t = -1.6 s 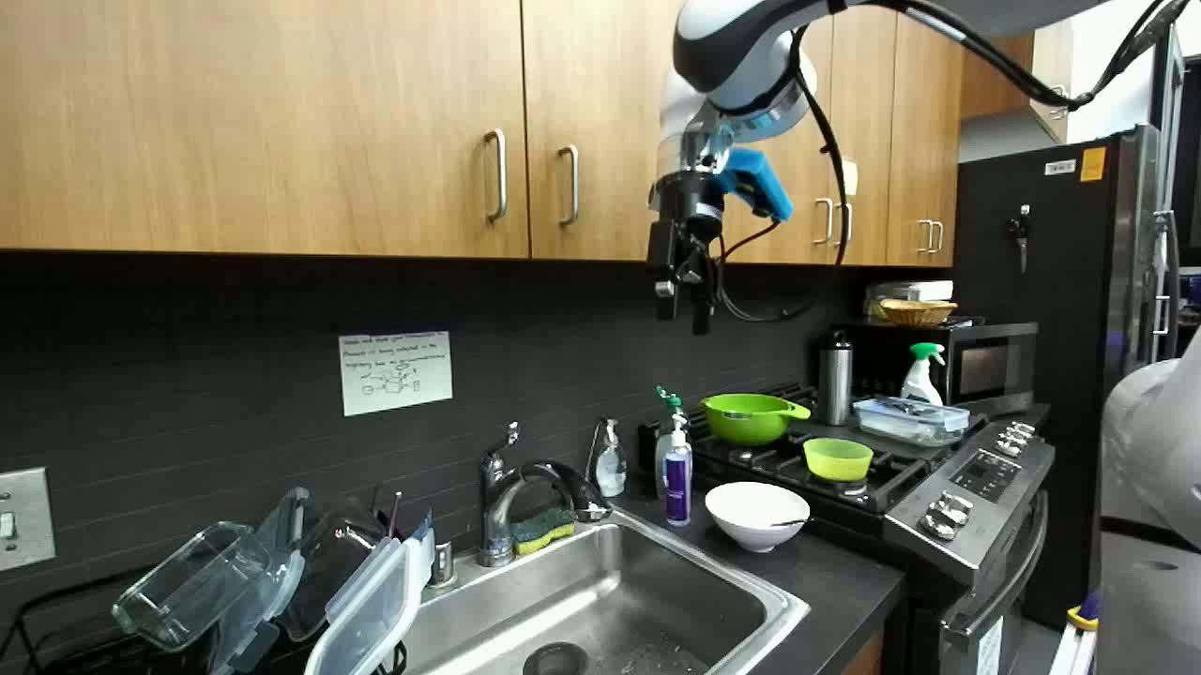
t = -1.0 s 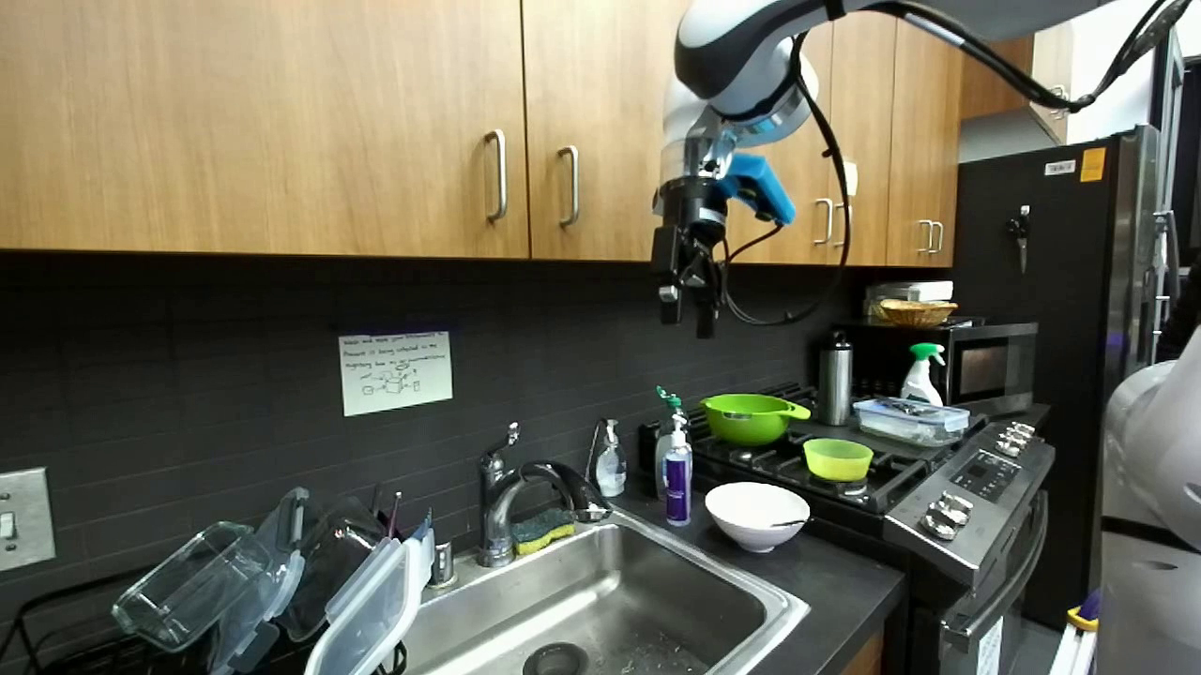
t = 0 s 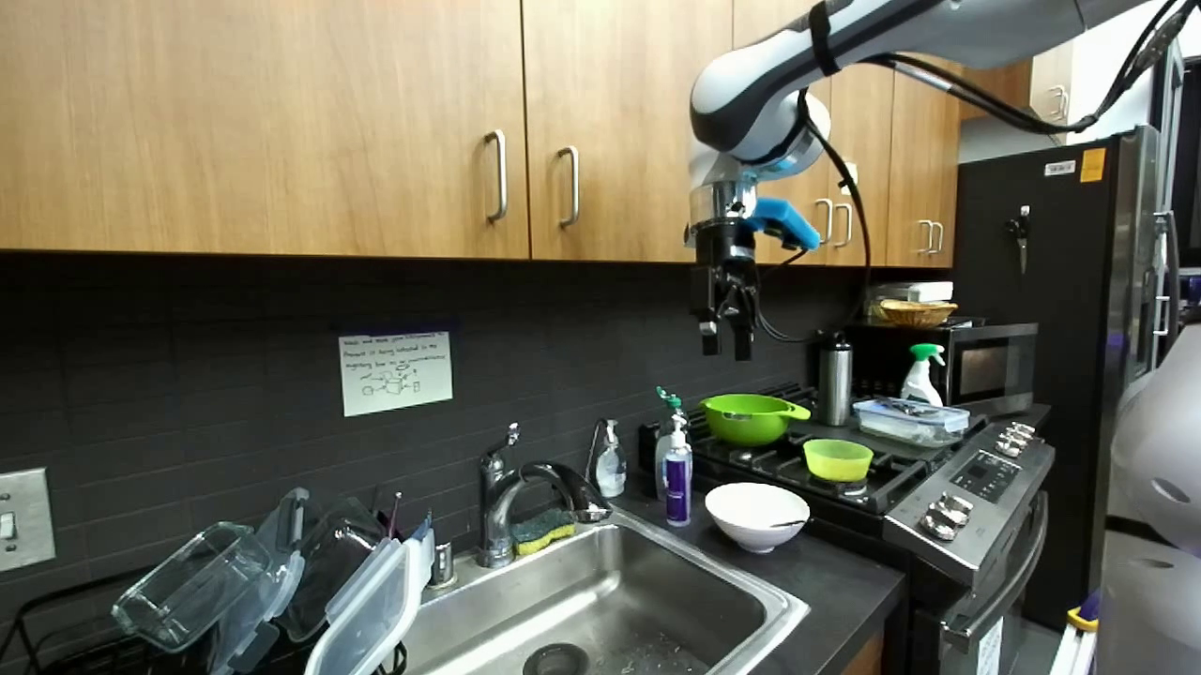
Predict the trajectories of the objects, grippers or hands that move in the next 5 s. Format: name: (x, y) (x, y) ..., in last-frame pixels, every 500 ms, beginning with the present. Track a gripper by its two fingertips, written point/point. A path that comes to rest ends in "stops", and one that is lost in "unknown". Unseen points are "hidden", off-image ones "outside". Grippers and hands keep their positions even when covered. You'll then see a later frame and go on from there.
gripper: (742, 363)/(714, 358) (768, 369)/(740, 371) (780, 377)/(753, 383) (773, 380)/(744, 387) (776, 385)/(747, 392) (795, 403)/(764, 410) stops

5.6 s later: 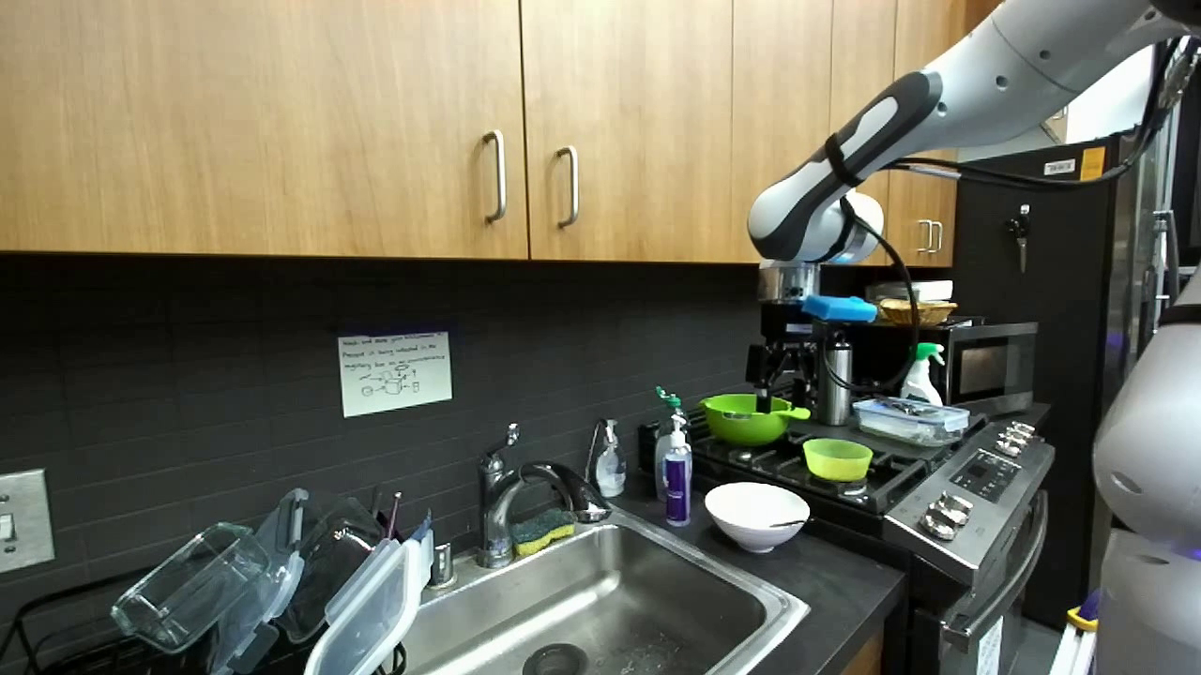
gripper: (798, 407)/(766, 413) (801, 422)/(769, 428) (803, 442)/(771, 450) (809, 461)/(777, 470) (819, 477)/(786, 488) (823, 493)/(790, 505) (828, 509)/(796, 522) stops

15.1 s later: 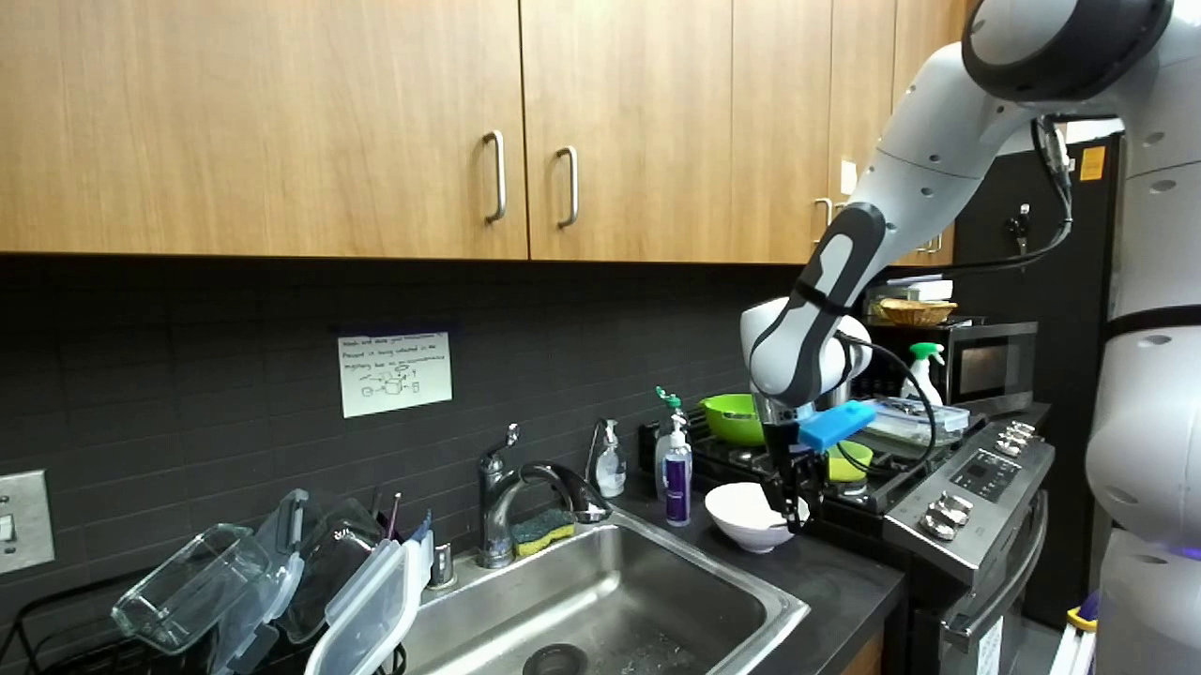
black plastic fork: (773, 525) (773, 525) (773, 525) (773, 525) (773, 525) (773, 525) (773, 525) (773, 525) (773, 525) (761, 522) (749, 519)
gripper: (817, 517)/(797, 531) (815, 520)/(803, 529) (825, 520)/(811, 529) (824, 519)/(821, 521) (837, 519)/(824, 528) (838, 510)/(809, 530) (834, 507)/(802, 531) (825, 512)/(794, 536) (812, 523)/(787, 544) (797, 535)/(791, 541) (794, 538)/(792, 539)

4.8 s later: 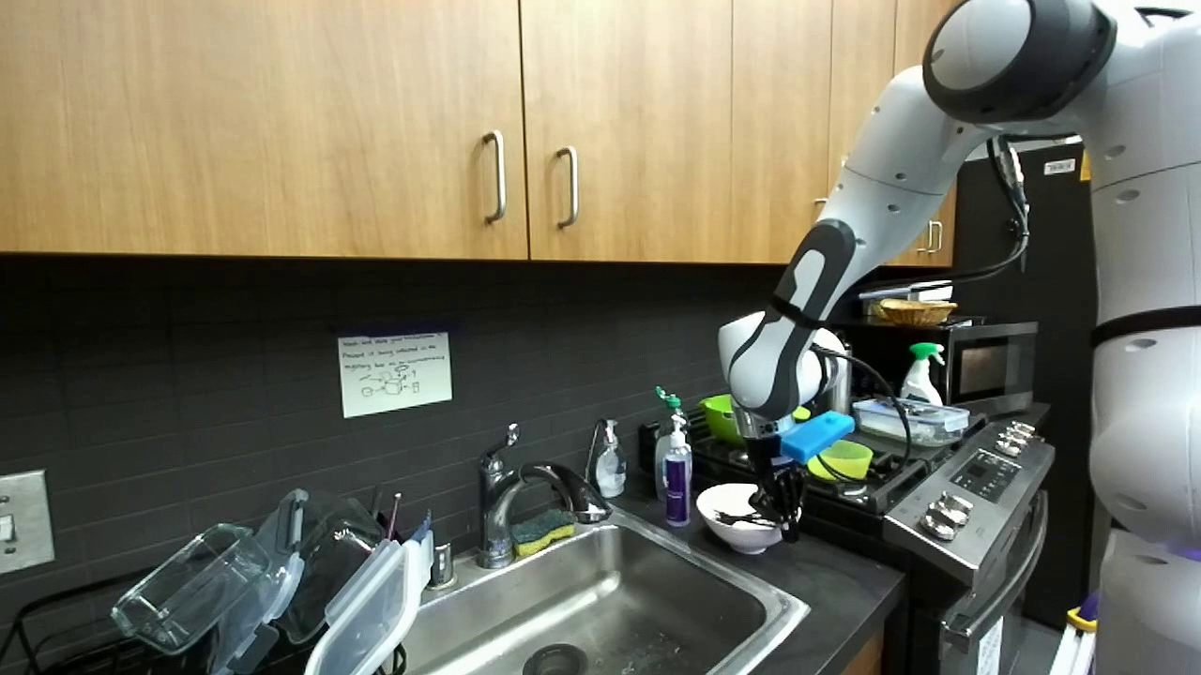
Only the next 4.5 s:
black plastic fork: (749, 519) (749, 519) (749, 495) (758, 463) (764, 456) (781, 448) (793, 436) (801, 429) (812, 425) (823, 422)
gripper: (794, 538)/(792, 539) (793, 538)/(792, 539) (788, 514)/(787, 515) (791, 490)/(789, 491) (801, 482)/(799, 483) (811, 472)/(809, 473) (828, 457)/(826, 458) (836, 448)/(834, 449) (840, 443)/(837, 444) (856, 439)/(853, 440)

